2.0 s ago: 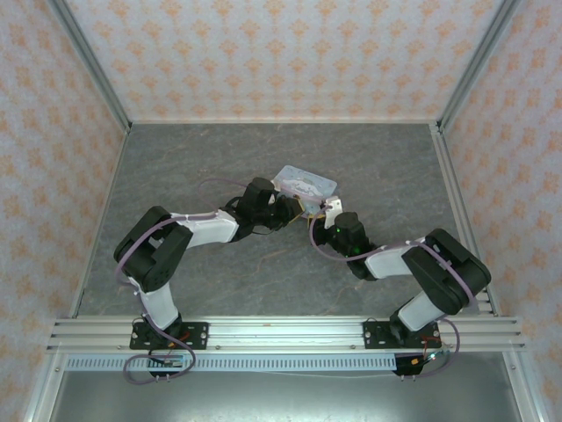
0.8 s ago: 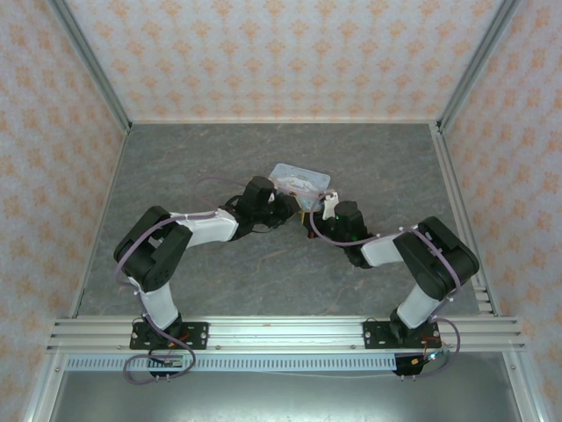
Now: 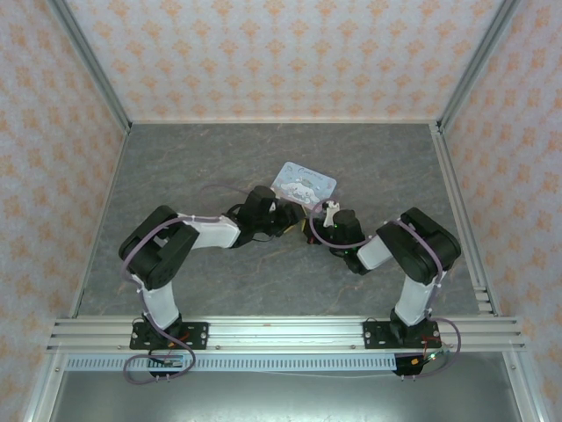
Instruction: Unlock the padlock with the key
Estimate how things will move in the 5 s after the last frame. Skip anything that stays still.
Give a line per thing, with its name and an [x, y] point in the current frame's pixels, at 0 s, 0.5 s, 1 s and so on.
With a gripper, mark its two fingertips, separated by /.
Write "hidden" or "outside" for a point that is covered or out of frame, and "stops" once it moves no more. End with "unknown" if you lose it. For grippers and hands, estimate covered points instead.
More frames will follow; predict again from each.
robot's left gripper: [294, 223]/[305, 214] [282, 217]/[290, 208] [283, 216]/[290, 207] [285, 220]/[290, 213] [289, 216]/[292, 212] [290, 215]/[291, 214] [292, 215]/[292, 214] stops
robot's right gripper: [304, 223]/[304, 223] [298, 222]/[298, 222] [294, 220]/[294, 220] [294, 221]/[294, 221] [293, 220]/[293, 220] [293, 217]/[298, 219] [306, 209]/[318, 205] [312, 220]/[323, 208] [309, 233]/[316, 219] [299, 229]/[306, 216] [298, 225]/[303, 215]

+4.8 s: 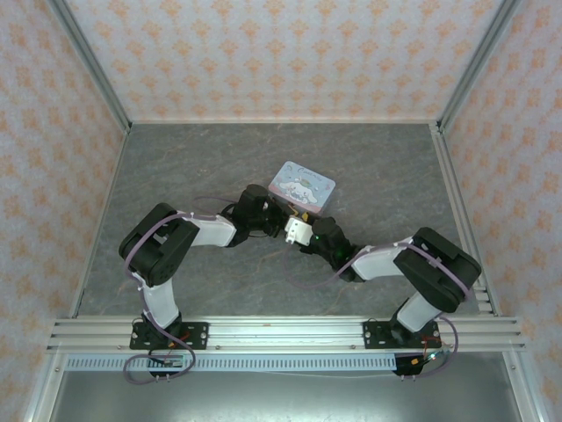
robot's left gripper: [295, 215]/[295, 214] [295, 215]/[295, 214] [295, 215]/[295, 214] [295, 215]/[295, 214] [295, 215]/[295, 214] [290, 221]/[297, 209] [273, 207]/[281, 192] [257, 209]/[268, 195] [251, 210]/[262, 195] [252, 197]/[266, 184] [265, 186]/[279, 177]
robot's right gripper: [298, 228]/[304, 216] [299, 220]/[303, 212] [299, 217]/[300, 216] [299, 217]/[299, 217] [299, 218]/[299, 217] [297, 220]/[297, 220] [297, 223]/[297, 223] [296, 226]/[296, 226] [298, 225]/[299, 225] [303, 217]/[314, 221] [298, 214]/[309, 220]

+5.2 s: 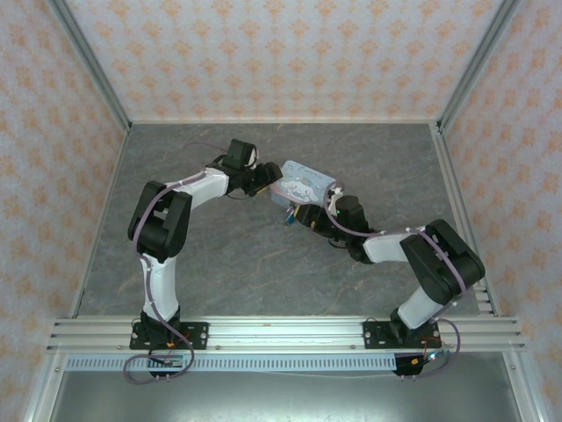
robot's left gripper: [266, 186]/[280, 177] [263, 193]/[277, 184] [260, 200]/[274, 191] stops
robot's right gripper: [296, 211]/[307, 217] [306, 198]/[317, 202] [310, 208]/[320, 211] [304, 211]/[312, 213] [299, 211]/[307, 214] [297, 209]/[304, 211] [299, 209]/[302, 210] [300, 211]/[300, 211] stops

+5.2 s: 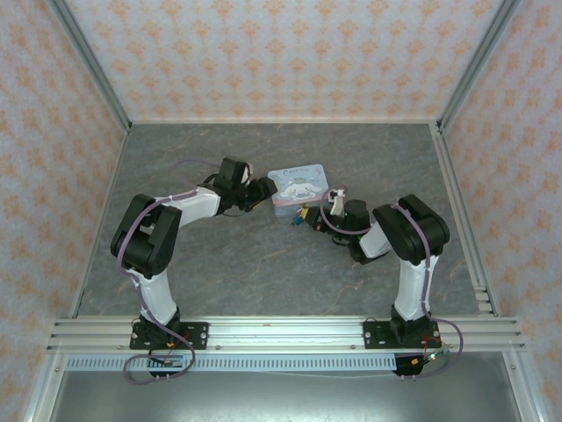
small blue padlock: [299, 218] [299, 218] [299, 218] [299, 218] [299, 218] [299, 218] [300, 217] [304, 212] [310, 211] [319, 215] [322, 239]
small silver key: [292, 224] [292, 224] [292, 224] [292, 224] [292, 224] [293, 224] [293, 224] [298, 218] [306, 216] [315, 221] [319, 246]
robot's left gripper: [261, 200]/[274, 191] [261, 200]/[274, 191] [261, 201]/[274, 191] [261, 201]/[274, 191] [261, 201]/[274, 191] [261, 201]/[274, 191] [261, 201]/[274, 192] [260, 202]/[273, 193] [258, 202]/[272, 193] [248, 192]/[265, 183] [206, 187]/[231, 177]
robot's right gripper: [303, 212]/[304, 212] [305, 214]/[307, 215] [304, 213]/[307, 214] [301, 210]/[305, 211] [302, 212]/[305, 213] [303, 212]/[304, 213] [304, 213]/[304, 213] [310, 209]/[311, 209] [317, 206]/[317, 206] [325, 210]/[325, 210] [330, 243]/[330, 243]

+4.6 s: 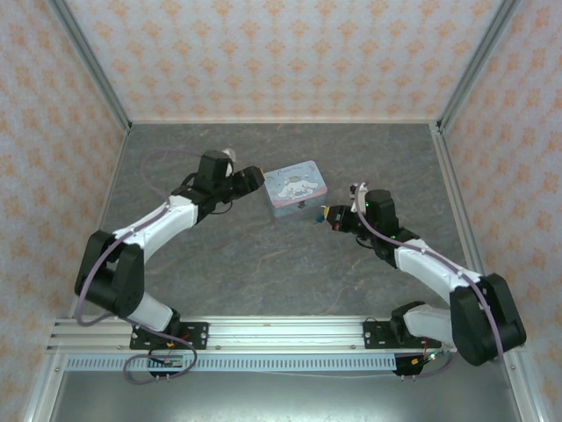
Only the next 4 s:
small blue padlock: [321, 216] [322, 244] [323, 266] stops
small silver key: [317, 222] [319, 252] [322, 275] stops
robot's left gripper: [243, 186]/[260, 177] [198, 184]/[224, 173] [192, 186]/[219, 174] [188, 189]/[216, 177] [160, 189]/[193, 176] [150, 201]/[183, 190] [161, 199]/[193, 194] [159, 206]/[190, 201] [167, 195]/[197, 192]
robot's right gripper: [327, 211]/[327, 212] [328, 251]/[329, 251] [324, 257]/[325, 257] [325, 236]/[335, 237] [361, 201]/[393, 204] [384, 203]/[415, 211] [381, 197]/[410, 204] [380, 191]/[409, 198] [379, 192]/[408, 198]

